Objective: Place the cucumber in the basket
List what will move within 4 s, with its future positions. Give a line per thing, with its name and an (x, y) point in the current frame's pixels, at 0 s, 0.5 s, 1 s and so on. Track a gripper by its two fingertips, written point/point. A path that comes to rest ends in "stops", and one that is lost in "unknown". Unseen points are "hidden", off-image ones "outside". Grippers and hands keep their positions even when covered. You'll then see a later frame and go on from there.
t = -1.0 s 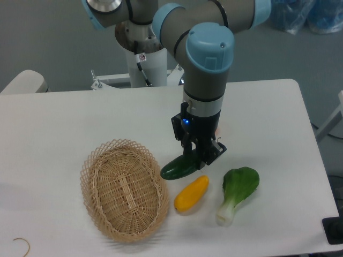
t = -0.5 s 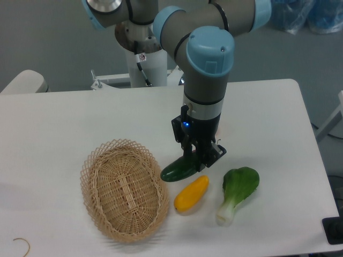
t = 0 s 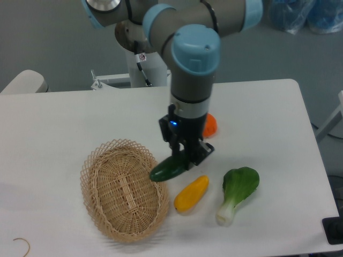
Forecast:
dark green cucumber: (170, 167) (143, 171) (136, 176) (130, 182) (124, 187) (124, 193) stops
gripper: (186, 168)/(179, 162) (153, 163)/(145, 160) (146, 183)/(138, 182) (139, 186)/(131, 185) (131, 186)/(123, 185) (143, 188)/(114, 184) (172, 190)/(140, 184) (247, 164)/(215, 151) (286, 142)/(259, 121)

